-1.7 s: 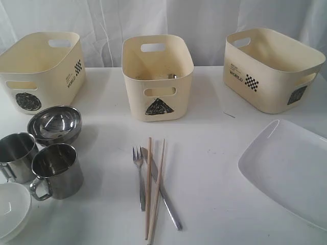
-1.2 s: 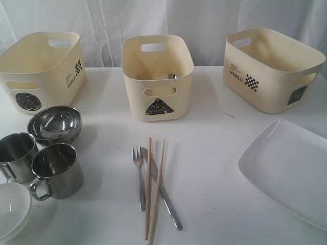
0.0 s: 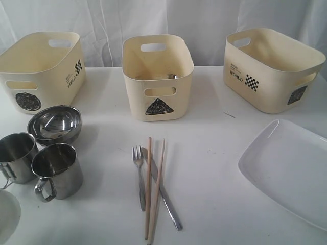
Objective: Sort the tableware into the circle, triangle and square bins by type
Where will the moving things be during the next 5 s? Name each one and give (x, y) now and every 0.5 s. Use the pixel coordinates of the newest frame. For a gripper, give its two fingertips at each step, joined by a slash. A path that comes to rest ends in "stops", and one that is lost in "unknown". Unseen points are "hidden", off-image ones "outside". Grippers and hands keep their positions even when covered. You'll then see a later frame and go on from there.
white bowl: (2, 216) (22, 131) (42, 46) (42, 64) (41, 78) (41, 79) (41, 79) (41, 79) (41, 79) (41, 79) hidden
steel mug with wire handle: (18, 158) (18, 158) (18, 158) (18, 158) (18, 158) (18, 158) (18, 158) (11, 137) (1, 105) (29, 38) (29, 53)
robot's left gripper: outside outside outside (27, 12)/(49, 16) outside/(9, 7) outside/(3, 102) outside/(28, 116) (12, 116)/(17, 117) outside outside (22, 5)/(41, 9)

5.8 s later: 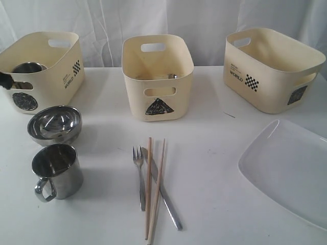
steel bowl: (55, 126) (55, 126) (55, 126) (54, 126) (25, 17) (21, 11) (46, 52) (50, 62) (48, 66) stops
steel mug with flat handle: (57, 171) (57, 171) (57, 171) (57, 171) (57, 171) (57, 171) (57, 171) (57, 171) (57, 171) (47, 151) (15, 49)
robot's left gripper: outside/(9, 72) (20, 97)/(40, 95) (36, 106)/(54, 102) (42, 98)/(49, 96) outside outside outside outside (26, 127)/(52, 125) (41, 131)/(45, 131) outside

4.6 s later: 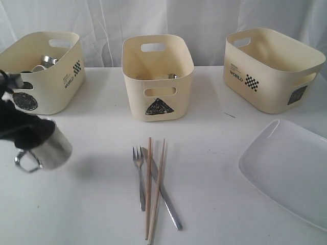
steel mug with flat handle: (45, 145) (7, 25) (21, 43) (29, 55) (32, 56) stops
robot's left gripper: (38, 116)/(42, 116) outside outside/(41, 1) outside outside outside outside outside outside outside outside

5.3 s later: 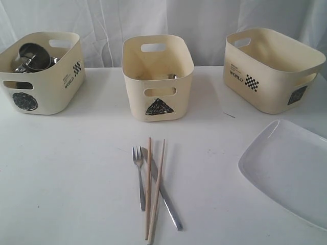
wooden chopstick: (157, 192) (157, 192) (157, 192) (157, 192) (157, 192) (157, 192) (157, 192) (157, 191) (159, 189) (152, 191) (150, 191)
robot's right gripper: outside outside outside (293, 228)/(293, 228) (171, 166)/(171, 166) (162, 130)/(163, 129) (149, 163)/(166, 159) (150, 172)/(164, 171) (155, 164)/(156, 164) (139, 133)/(141, 133) (127, 164)/(146, 157)

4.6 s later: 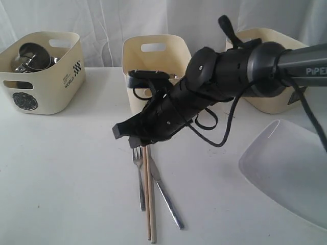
wooden chopstick: (147, 189) (147, 189) (147, 189) (148, 188) (153, 182) (158, 177) (168, 146) (178, 115) (188, 85) (168, 45) (155, 45)
wooden chopstick: (150, 191) (150, 191) (150, 191) (151, 190) (158, 185) (164, 180) (175, 148) (185, 115) (196, 83) (173, 45) (161, 42)
steel fork: (140, 177) (140, 177) (140, 177) (141, 176) (143, 172) (146, 167) (145, 168) (143, 170) stops
steel table knife: (162, 188) (162, 188) (162, 188) (162, 187) (161, 182) (160, 177) (161, 180) (162, 183) (163, 185) stops
robot's right gripper: (132, 142)/(140, 141) (128, 165)/(147, 157) (160, 148)/(174, 139) (127, 154)/(140, 148) (130, 172)/(150, 159) (138, 164)/(141, 163) (136, 159)/(139, 158) (149, 159)/(151, 158) (163, 90)/(163, 87) (126, 20)/(127, 16) (126, 37)/(127, 35)

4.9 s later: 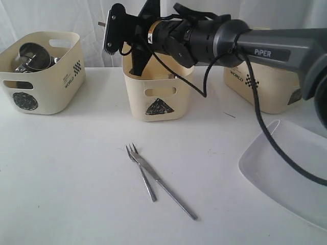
wooden chopstick: (156, 41) (151, 62) (148, 75) stops
wooden chopstick: (160, 41) (163, 48) (165, 52) (167, 52) (192, 91) (199, 114) (194, 112) stops
robot's right gripper: (129, 34)/(129, 31) (122, 43)/(124, 36) (122, 49)/(128, 36) (132, 57)/(142, 40) (157, 73)/(163, 65) (164, 78)/(164, 78) (185, 125)/(185, 125) (177, 175)/(178, 175) (152, 183)/(171, 169) (187, 150)/(204, 142) (201, 109)/(217, 108)

